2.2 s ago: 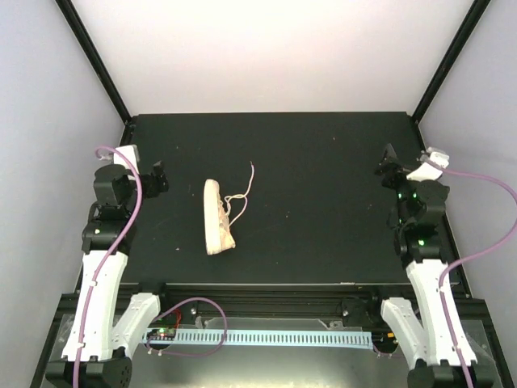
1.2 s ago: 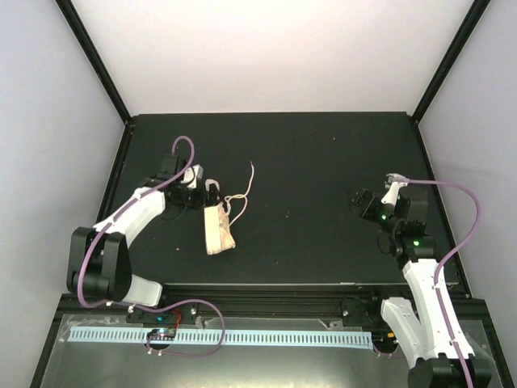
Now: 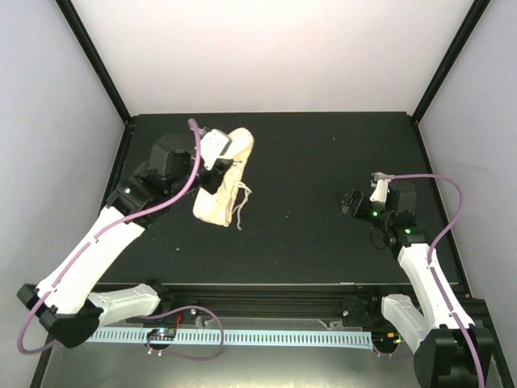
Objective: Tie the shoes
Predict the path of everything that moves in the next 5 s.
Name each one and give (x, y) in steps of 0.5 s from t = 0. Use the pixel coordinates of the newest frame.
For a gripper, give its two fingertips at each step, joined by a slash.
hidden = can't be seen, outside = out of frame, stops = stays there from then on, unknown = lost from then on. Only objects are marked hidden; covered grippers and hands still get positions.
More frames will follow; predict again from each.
beige lace-up sneaker: (224, 178) (273, 200) (257, 220) (248, 235) (238, 233) (233, 234) stops
robot's left gripper: (223, 155)/(233, 162) (295, 165)/(304, 173) (249, 224)/(258, 227) (247, 214)/(255, 215) (229, 215)/(244, 216) (196, 197)/(223, 199) (183, 161)/(214, 169) (188, 176)/(217, 185) stops
robot's right gripper: (336, 193)/(359, 201) (347, 193)/(372, 202) (342, 198)/(366, 208) (338, 201)/(361, 210) (335, 203)/(358, 211) (310, 208)/(333, 209) (302, 248)/(318, 246) (301, 246)/(311, 243) (298, 245)/(305, 243) (300, 242)/(300, 242) (281, 279)/(284, 278)

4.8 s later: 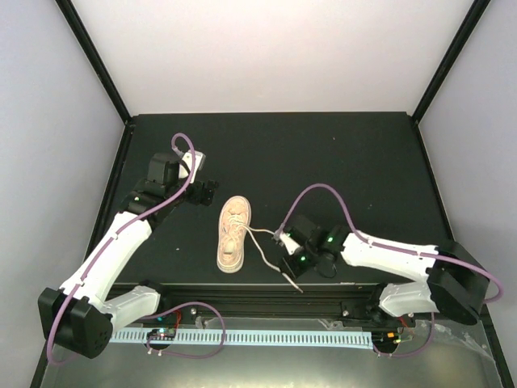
robot's left gripper: (188, 175)/(217, 185) (189, 175)/(217, 185) (191, 176)/(219, 186) (192, 180)/(220, 188) (210, 230)/(234, 231) (199, 217)/(223, 217) (199, 224)/(220, 220) (193, 218)/(212, 211) (190, 220)/(214, 214) stops
robot's right gripper: (282, 270)/(282, 270) (283, 264)/(300, 256) (290, 247)/(300, 242) (286, 244)/(293, 240) (290, 221)/(290, 220) (225, 175)/(225, 175) (238, 200)/(259, 191) (237, 199)/(249, 194) (223, 207)/(231, 203) (225, 210)/(231, 207) (223, 206)/(230, 202)

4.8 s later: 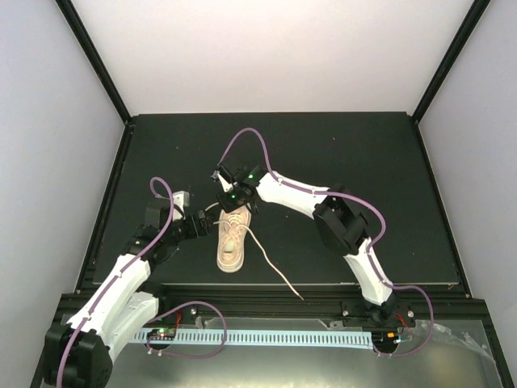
robot's left gripper: (191, 221)/(214, 216) (191, 221)/(214, 217) (191, 221)/(215, 217) (206, 184)/(226, 194) (235, 190)/(249, 204) (250, 190)/(256, 197) (250, 193)/(251, 194) (247, 188)/(248, 188) (235, 210)/(235, 210) (239, 213)/(239, 213) (225, 208)/(225, 207)
robot's right gripper: (223, 206)/(230, 203) (223, 207)/(230, 203) (229, 203)/(230, 203) (251, 179)/(252, 178) (257, 181)/(257, 181) (260, 177)/(261, 177) (264, 175)/(265, 174) (268, 184)/(286, 181) (281, 250)/(300, 243) (281, 278)/(294, 269) (278, 273)/(283, 270)

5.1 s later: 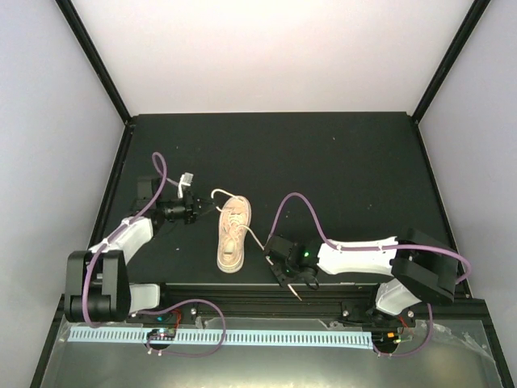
beige lace-up sneaker: (233, 234) (233, 234) (233, 234) (233, 234) (241, 237) (257, 241) (262, 243) stops
robot's left gripper: (219, 204)/(219, 203) (224, 198)/(225, 197) (224, 204)/(233, 204) (218, 217)/(231, 213) (220, 235)/(234, 230) (246, 240)/(258, 239) (221, 198)/(243, 199) (160, 165)/(187, 158) (159, 168)/(185, 164) (157, 169)/(181, 164) (162, 171)/(185, 168)
robot's right gripper: (280, 272)/(281, 271) (281, 255)/(281, 255) (286, 209)/(287, 209) (295, 223)/(295, 223) (292, 213)/(292, 213) (302, 214)/(302, 214) (294, 225)/(315, 219) (233, 208)/(249, 195) (206, 222)/(217, 207) (208, 222)/(217, 207) (213, 215)/(213, 215)

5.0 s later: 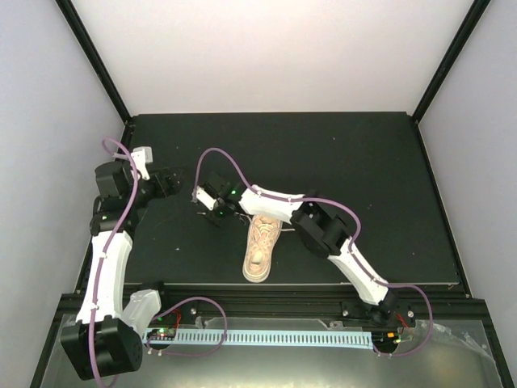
robot's left gripper: (163, 171)/(186, 168) (217, 183)/(234, 193) (268, 184)/(278, 205) (283, 200)/(284, 202) (281, 203)/(282, 204) (275, 208)/(275, 208) (274, 207)/(274, 207) (273, 207)/(273, 208) (279, 212)/(280, 213) (280, 209)/(282, 213) (286, 204)/(288, 209)
robot's right gripper: (213, 215)/(214, 215) (261, 170)/(262, 170) (281, 167)/(282, 167) (285, 167)/(285, 166) (290, 195)/(311, 196) (315, 235)/(333, 236) (316, 241)/(327, 242) (318, 237)/(319, 237) (303, 207)/(304, 207) (299, 200)/(299, 200) (296, 195)/(296, 195)

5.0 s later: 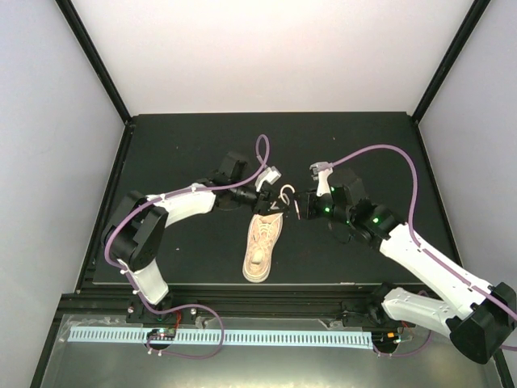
robot's left gripper: (286, 204)/(289, 209) (288, 205)/(288, 206) (283, 212)/(283, 213) (282, 213)/(282, 213) (282, 213)/(282, 213) (282, 214)/(282, 214) (281, 214)/(282, 214) (278, 211)/(280, 215) (256, 208)/(263, 219) (268, 219)/(274, 226) (273, 206)/(281, 213)
robot's right gripper: (295, 196)/(295, 195) (293, 196)/(294, 195) (286, 184)/(286, 184) (283, 187)/(300, 180) (275, 205)/(280, 199) (276, 205)/(277, 203) (276, 207)/(277, 205) (277, 206)/(277, 206) (281, 203)/(281, 203) stops

